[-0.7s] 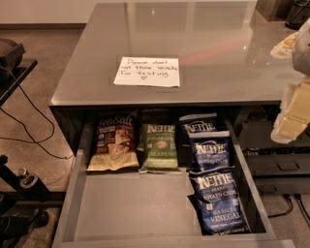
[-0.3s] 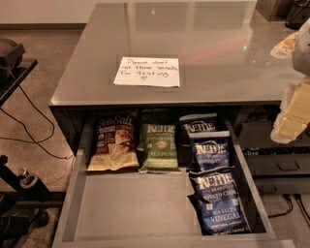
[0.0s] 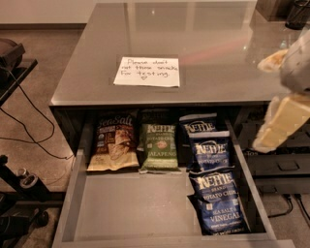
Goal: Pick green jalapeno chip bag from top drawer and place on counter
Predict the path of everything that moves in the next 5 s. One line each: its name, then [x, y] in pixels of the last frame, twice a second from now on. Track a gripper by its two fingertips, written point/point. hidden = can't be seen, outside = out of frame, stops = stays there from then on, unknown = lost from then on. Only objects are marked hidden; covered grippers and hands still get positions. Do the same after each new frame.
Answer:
robot gripper: [259, 67]/[257, 148] [227, 85]/[219, 159] [209, 97]/[196, 167] [198, 104]/[185, 171] [192, 108]/[186, 173] [183, 110]/[181, 172] [175, 114]/[175, 171] [169, 117]/[169, 170] [168, 118]/[169, 169] [167, 122]/[169, 167] [165, 128]/[166, 165]

